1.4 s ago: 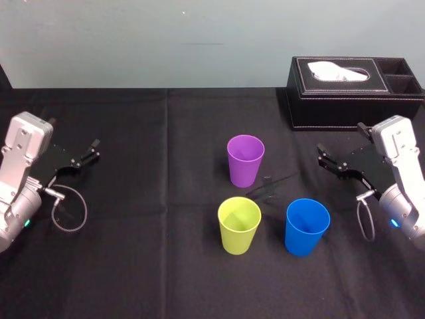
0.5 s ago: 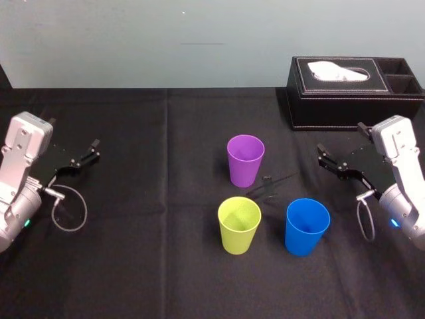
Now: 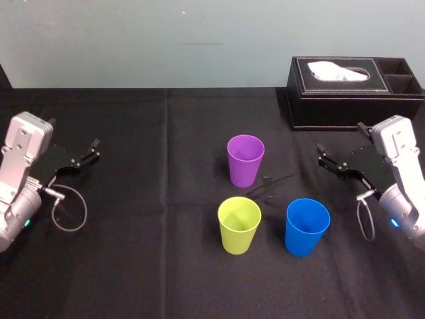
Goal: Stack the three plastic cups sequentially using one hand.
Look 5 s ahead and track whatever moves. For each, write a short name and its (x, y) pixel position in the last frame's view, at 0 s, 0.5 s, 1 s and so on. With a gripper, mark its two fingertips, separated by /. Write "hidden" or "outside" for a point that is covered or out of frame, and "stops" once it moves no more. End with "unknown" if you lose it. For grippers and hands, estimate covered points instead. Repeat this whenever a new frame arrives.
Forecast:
robot's right gripper: (319, 146)/(356, 127) (319, 146)/(356, 127) (323, 144)/(360, 126) (341, 154)/(377, 131) (350, 186)/(377, 156) (350, 217)/(369, 180) (341, 242)/(356, 203) (324, 250)/(338, 213) (308, 249)/(322, 213) (293, 243)/(308, 209) (293, 241)/(307, 209)

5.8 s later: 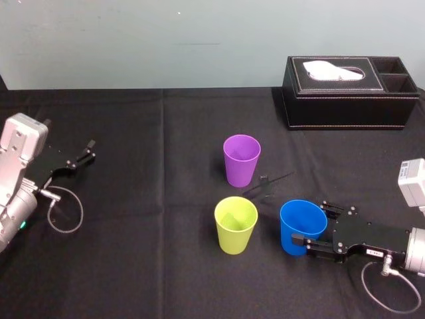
blue plastic cup: (302, 227) (304, 194) (300, 162) (274, 139) (260, 130) (256, 130) (251, 129) (248, 131) (246, 140) (245, 149) (244, 155)
robot's right gripper: (294, 237)/(305, 212) (300, 210)/(314, 185) (290, 168)/(305, 144) (262, 146)/(277, 123) (248, 136)/(264, 115) (244, 136)/(259, 116) (238, 133)/(253, 113) (237, 135)/(252, 116) (237, 139)/(252, 121) (237, 140)/(253, 119) (235, 142)/(256, 117)

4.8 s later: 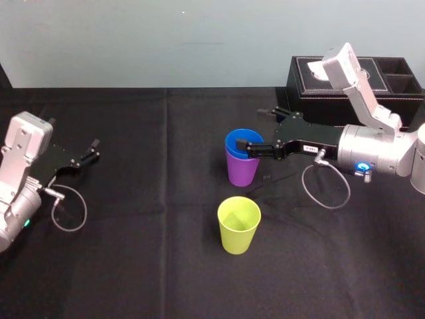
robot's right gripper: (235, 142)/(256, 117) (235, 142)/(255, 117) (252, 152)/(271, 125) (276, 193)/(291, 159) (276, 235)/(287, 199) (262, 253)/(272, 217) (250, 248)/(261, 213) (239, 243)/(250, 209) (227, 242)/(238, 209) (228, 238)/(237, 212) (229, 237)/(237, 213)

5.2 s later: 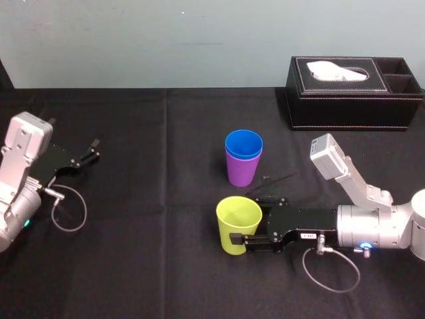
lime green plastic cup: (238, 224) (253, 193) (264, 154) (259, 132) (253, 121) (249, 119) (248, 122) (248, 125) (247, 130) (244, 151) (244, 151)
robot's right gripper: (229, 237)/(237, 212) (243, 205)/(253, 182) (255, 164)/(267, 142) (250, 142)/(263, 121) (244, 130)/(258, 111) (239, 128)/(252, 110) (237, 131)/(250, 114) (237, 133)/(250, 116) (236, 133)/(251, 114) stops

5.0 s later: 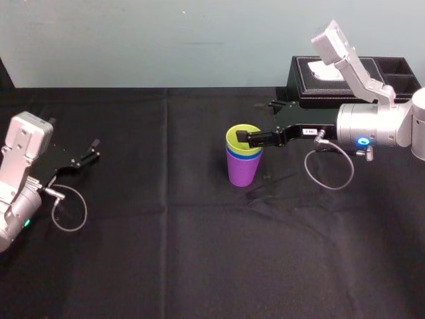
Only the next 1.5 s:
robot's right gripper: (235, 135)/(253, 112) (258, 121)/(279, 99) (291, 128)/(317, 110) (298, 140)/(324, 123)

